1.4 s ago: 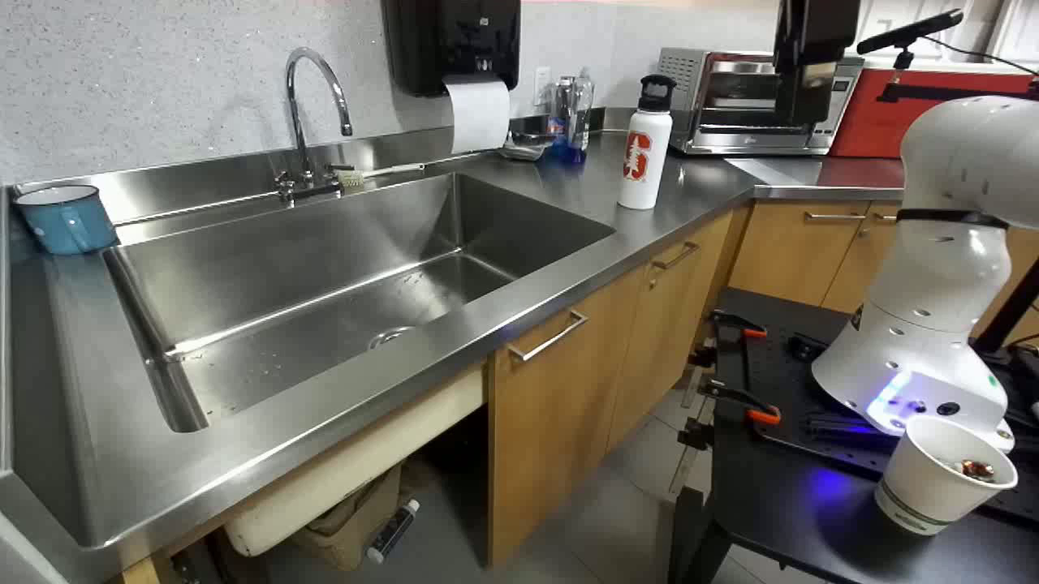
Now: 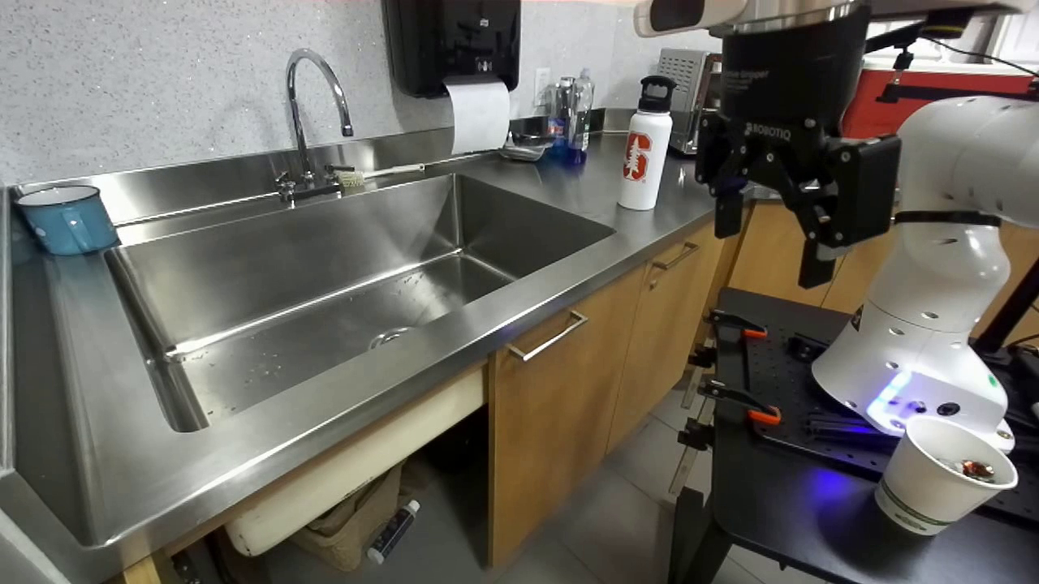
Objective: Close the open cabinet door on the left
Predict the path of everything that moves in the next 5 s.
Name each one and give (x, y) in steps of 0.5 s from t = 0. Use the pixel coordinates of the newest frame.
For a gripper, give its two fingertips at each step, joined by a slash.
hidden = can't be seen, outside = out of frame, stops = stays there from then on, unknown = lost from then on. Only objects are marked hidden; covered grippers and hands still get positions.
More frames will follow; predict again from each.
black two-finger robot gripper: (726, 235)/(810, 286) (659, 274)/(754, 328) (516, 391)/(617, 483) outside outside outside outside outside outside outside outside

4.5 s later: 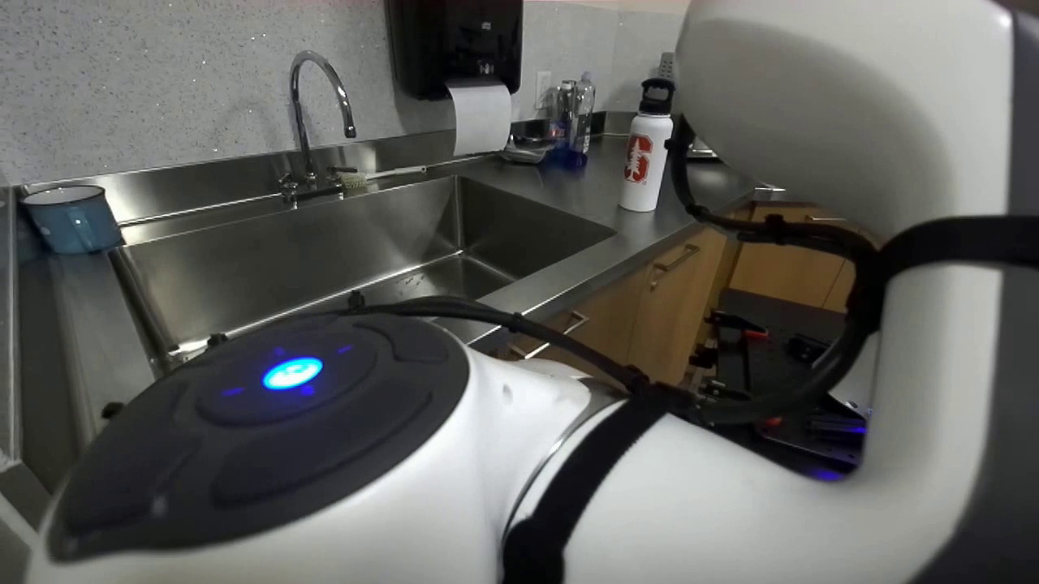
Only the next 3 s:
wooden cabinet door with metal handle: hidden hidden hidden (253, 565) (322, 552) (335, 537) (349, 522)

